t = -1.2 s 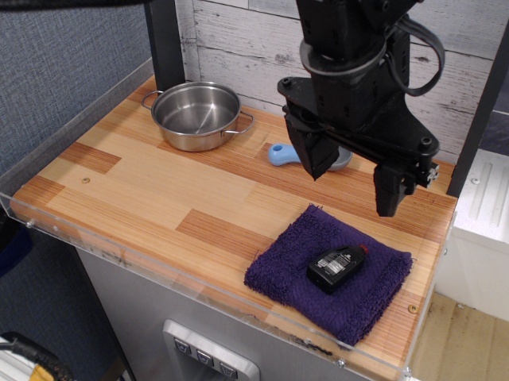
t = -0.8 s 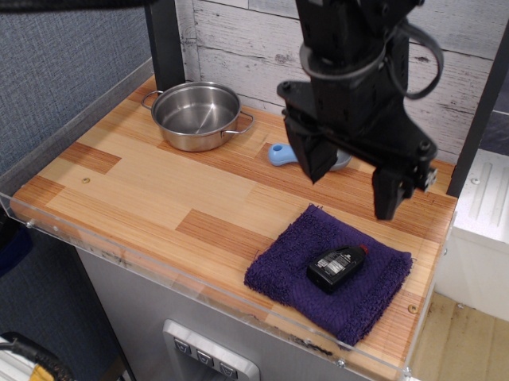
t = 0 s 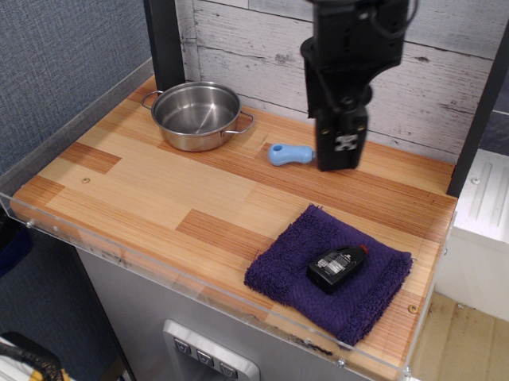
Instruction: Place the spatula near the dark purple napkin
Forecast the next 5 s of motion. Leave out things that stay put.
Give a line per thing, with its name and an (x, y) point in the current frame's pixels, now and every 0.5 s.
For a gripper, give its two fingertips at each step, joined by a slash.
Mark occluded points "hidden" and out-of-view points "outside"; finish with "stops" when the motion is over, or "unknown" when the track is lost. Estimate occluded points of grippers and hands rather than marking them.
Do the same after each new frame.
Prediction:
gray scoop with blue handle: (311, 156) (311, 156) (311, 156) (311, 156) (311, 156) (312, 153) (322, 149) (345, 143) (352, 133) (297, 137) (223, 169)
black robot gripper: (331, 133)/(338, 169) (289, 128)/(282, 165) (278, 120)/(271, 150) (286, 128)/(280, 156) (293, 142)/(288, 170) (292, 147)/(288, 166) (300, 147)/(296, 162) (320, 140)/(315, 155) (325, 129)/(317, 145) (275, 130)/(262, 147) (210, 159)/(192, 178)

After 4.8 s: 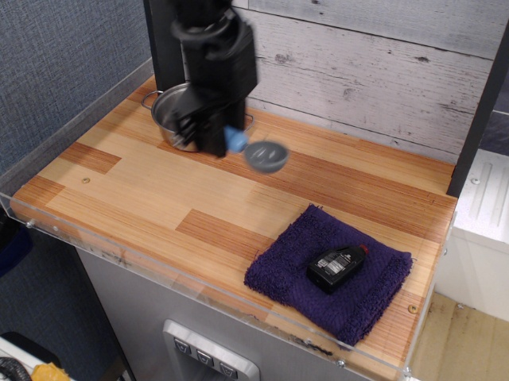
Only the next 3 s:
gray scoop with blue handle: (250, 148) (196, 195) (195, 212) (201, 226) (199, 231) stops
black robot gripper: (231, 138)/(216, 156) (187, 183)/(167, 205) (187, 201)/(167, 222) (193, 214)/(173, 235) (194, 214)/(171, 238) (201, 201)/(171, 234) (208, 189)/(170, 229)

